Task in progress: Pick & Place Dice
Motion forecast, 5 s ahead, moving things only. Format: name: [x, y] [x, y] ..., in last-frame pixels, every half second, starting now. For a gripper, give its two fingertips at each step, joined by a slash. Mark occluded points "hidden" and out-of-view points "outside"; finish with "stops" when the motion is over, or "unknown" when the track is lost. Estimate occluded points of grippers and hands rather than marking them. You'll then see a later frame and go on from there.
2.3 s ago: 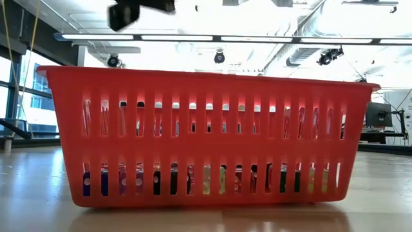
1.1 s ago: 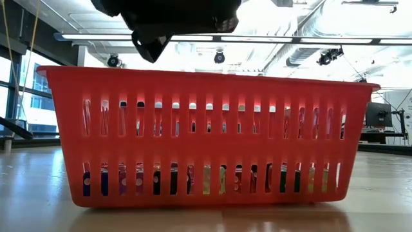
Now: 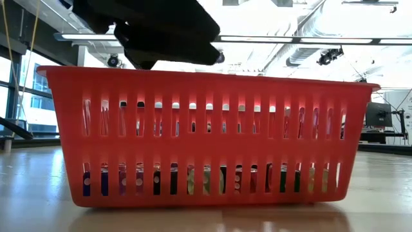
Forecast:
left gripper: [218, 61]/[218, 31] [228, 39]/[235, 18] [198, 100]/[214, 92] [195, 124]/[215, 121] [200, 139]/[223, 138] [201, 145]/[224, 145] [201, 148]/[224, 148] [201, 152]/[224, 152] [202, 152]/[221, 152] [205, 152]/[215, 152] [205, 151]/[214, 151]
right gripper: outside outside [305, 12]/[290, 0] [298, 20]/[282, 6] [289, 30]/[272, 13] [288, 33]/[271, 16] [289, 35]/[271, 18] [290, 36]/[272, 18] [291, 34]/[273, 17] [290, 34]/[272, 17] [286, 35]/[268, 18]

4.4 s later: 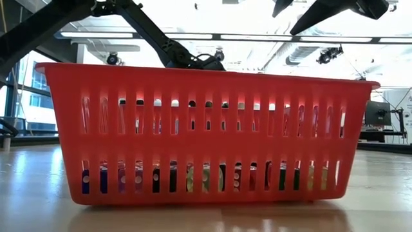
left gripper: [205, 152]/[216, 152] [205, 151]/[214, 151] [198, 144]/[207, 144] [182, 127]/[191, 126] [165, 110]/[175, 109] [142, 78]/[150, 75] [114, 37]/[119, 30] [118, 29]/[121, 21] [125, 27]/[128, 20] stops
right gripper: [291, 34]/[273, 17] [287, 35]/[269, 18] [280, 40]/[263, 24] [271, 53]/[255, 41] [262, 65]/[248, 57] [256, 89]/[242, 82] [253, 120]/[238, 115] [235, 128]/[218, 124] [229, 139]/[209, 137] [231, 150]/[210, 149] [229, 154]/[213, 154]

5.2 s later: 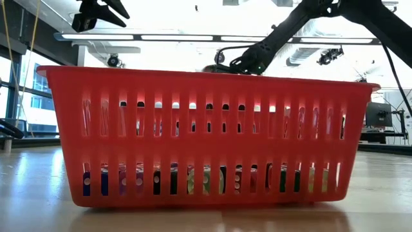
blue translucent die: hidden hidden hidden [199, 66] hidden hidden [261, 71] [236, 171] stops
left gripper: [126, 26]/[129, 19] [126, 26]/[129, 19] [127, 25]/[130, 18] [126, 22]/[128, 14] [123, 15]/[124, 5] outside [156, 2]/[151, 0] [147, 2]/[143, 0] [127, 3]/[124, 0] outside [88, 41]/[81, 37]
right gripper: [228, 154]/[215, 154] [227, 154]/[216, 154] [217, 120]/[207, 119] [202, 66]/[195, 64] outside outside [259, 30]/[255, 26] [231, 62]/[228, 57] [229, 25]/[232, 18] [268, 1]/[270, 0] outside

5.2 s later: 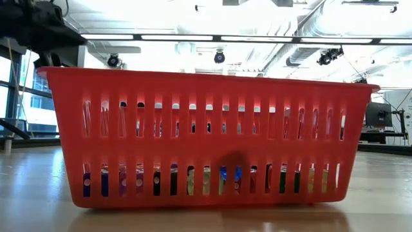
left gripper: [88, 41]/[81, 37] [92, 36]/[88, 32] [94, 46]/[89, 41] [97, 55]/[91, 51] [99, 66]/[93, 62] [82, 89]/[81, 79] [80, 88]/[80, 77] stops
right gripper: outside outside [357, 16]/[362, 12] [345, 39]/[350, 35] [335, 63]/[339, 59] [336, 66]/[341, 63] stops

